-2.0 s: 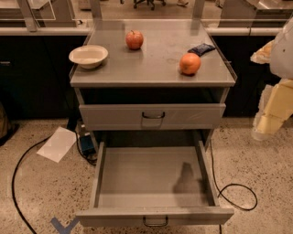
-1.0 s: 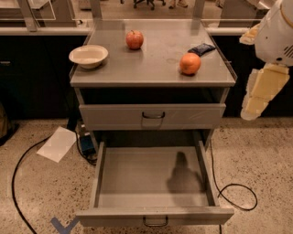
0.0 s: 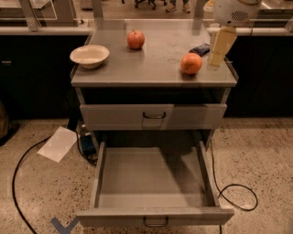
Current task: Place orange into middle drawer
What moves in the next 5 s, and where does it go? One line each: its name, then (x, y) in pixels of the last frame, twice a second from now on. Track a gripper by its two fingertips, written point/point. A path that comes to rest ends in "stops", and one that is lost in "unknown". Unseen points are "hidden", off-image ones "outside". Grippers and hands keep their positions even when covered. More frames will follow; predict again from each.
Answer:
robot gripper: (212, 68)/(205, 8) (206, 68)/(200, 13) (200, 68)/(196, 18) (195, 69)/(192, 23) (191, 72)/(189, 27) (188, 75)/(187, 31) (188, 76)/(187, 33) (187, 77)/(187, 35) (188, 78)/(188, 37) (187, 80)/(188, 40) (187, 81)/(187, 42)

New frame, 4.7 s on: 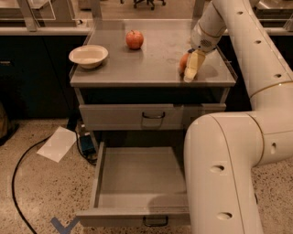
orange: (190, 64) (190, 64) (190, 64) (190, 64) (190, 64) (190, 64) (190, 66) (192, 63) (195, 56) (200, 49) (196, 67)
robot gripper: (187, 80)/(188, 41) (187, 81)/(187, 42) (186, 82)/(187, 44) (186, 83)/(186, 45) (186, 83)/(187, 46) (185, 80)/(185, 51) (184, 76)/(184, 57) (184, 73)/(185, 53) (188, 65)/(189, 44) (191, 60)/(193, 35) (187, 79)/(189, 53)

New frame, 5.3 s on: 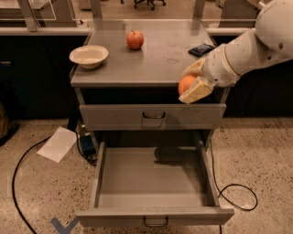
orange: (190, 88) (188, 92) (187, 103) (185, 121) (180, 142) (177, 146) (165, 150) (159, 154) (157, 158) (157, 162) (155, 174)
robot gripper: (182, 100)/(183, 75) (180, 105)/(180, 79) (178, 115)/(179, 91) (176, 131)/(178, 108) (171, 151)/(175, 130) (167, 154)/(171, 133) (157, 159)/(161, 138) (150, 162)/(156, 143) (148, 165)/(155, 147) (148, 169)/(155, 152) (146, 180)/(153, 164)

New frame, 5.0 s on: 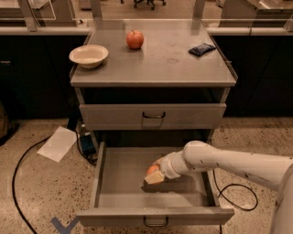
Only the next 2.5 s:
orange: (155, 174) (152, 186) (153, 190) stops
robot gripper: (146, 180)/(153, 164) (144, 191)/(150, 175) (143, 195)/(151, 180) stops

